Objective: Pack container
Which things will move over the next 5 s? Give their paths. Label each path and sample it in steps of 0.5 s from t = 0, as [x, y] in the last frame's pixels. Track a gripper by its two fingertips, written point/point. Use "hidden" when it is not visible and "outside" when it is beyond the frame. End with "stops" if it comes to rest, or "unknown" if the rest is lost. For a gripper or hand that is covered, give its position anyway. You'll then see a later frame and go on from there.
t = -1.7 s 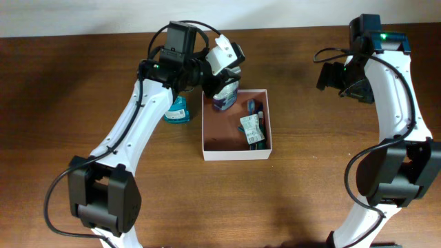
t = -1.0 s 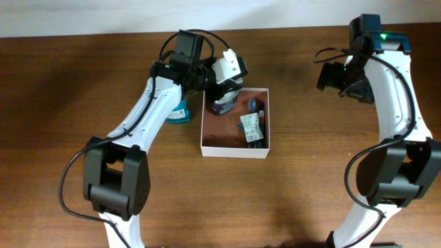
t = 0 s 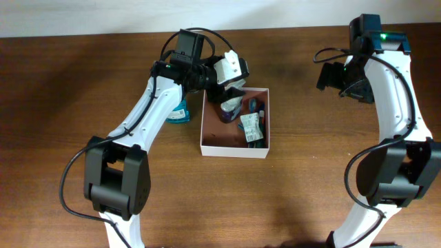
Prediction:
robot's left gripper: [240, 72]/[245, 93] [238, 70]/[244, 90] [226, 90]/[226, 90] [235, 115]/[235, 115] [234, 114]/[234, 114] [232, 114]/[232, 114] [232, 112]/[232, 112] [227, 105]/[227, 105] [225, 105]/[225, 105] [222, 96]/[223, 96] [166, 96]/[184, 96]

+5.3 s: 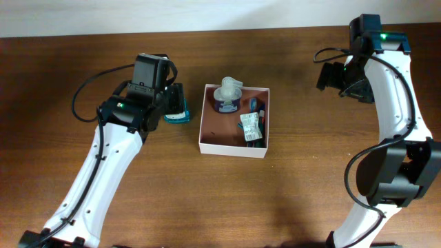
teal mouthwash bottle: [174, 109] [174, 109] [174, 109] [174, 109] [174, 109] [175, 109] [176, 109] [178, 101] [189, 100] [207, 106] [217, 111]
robot's left gripper: [152, 95]/[178, 94] [156, 96]/[180, 95] [160, 96]/[181, 95] [161, 92]/[182, 91] [164, 93]/[182, 92] [166, 92]/[178, 92] [167, 92]/[176, 92] [161, 82]/[171, 81] [169, 78]/[180, 78] [195, 82]/[206, 83] [203, 90]/[213, 91]

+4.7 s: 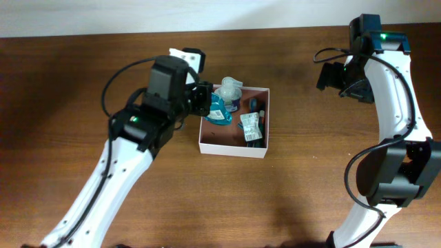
teal mouthwash bottle: [214, 109] [219, 113] [223, 117] [223, 118] [218, 116] stops
robot's left gripper: [200, 85]/[211, 86] [205, 91]/[215, 92] [211, 95]/[220, 96] [219, 98]/[228, 100] [214, 96]/[223, 99] [210, 95]/[223, 98] [204, 93]/[227, 99] [181, 54]/[208, 58] [79, 70]/[119, 62] [59, 77]/[100, 66] [59, 77]/[100, 66]

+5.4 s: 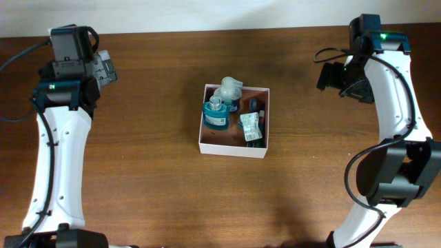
robot's right gripper: [323, 89]/[356, 99] [323, 17]/[355, 28] outside outside [379, 61]/[425, 74] [343, 107]/[380, 115] [337, 125]/[372, 130] [336, 130]/[372, 134] [336, 137]/[371, 140] [327, 139]/[361, 141] [309, 150]/[345, 149]

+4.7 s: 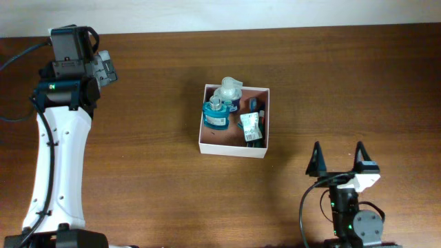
robot's left gripper: [59, 78]/[100, 66] [59, 78]/[100, 66] [59, 78]/[100, 66] [59, 78]/[100, 66] [59, 78]/[100, 66] [60, 74]/[101, 62] [18, 106]/[72, 86] [49, 147]/[94, 129] [72, 151]/[111, 137] [78, 157]/[117, 145] [90, 158]/[127, 148]
robot's right gripper: [318, 143]/[354, 143] [309, 151]/[345, 149] stops

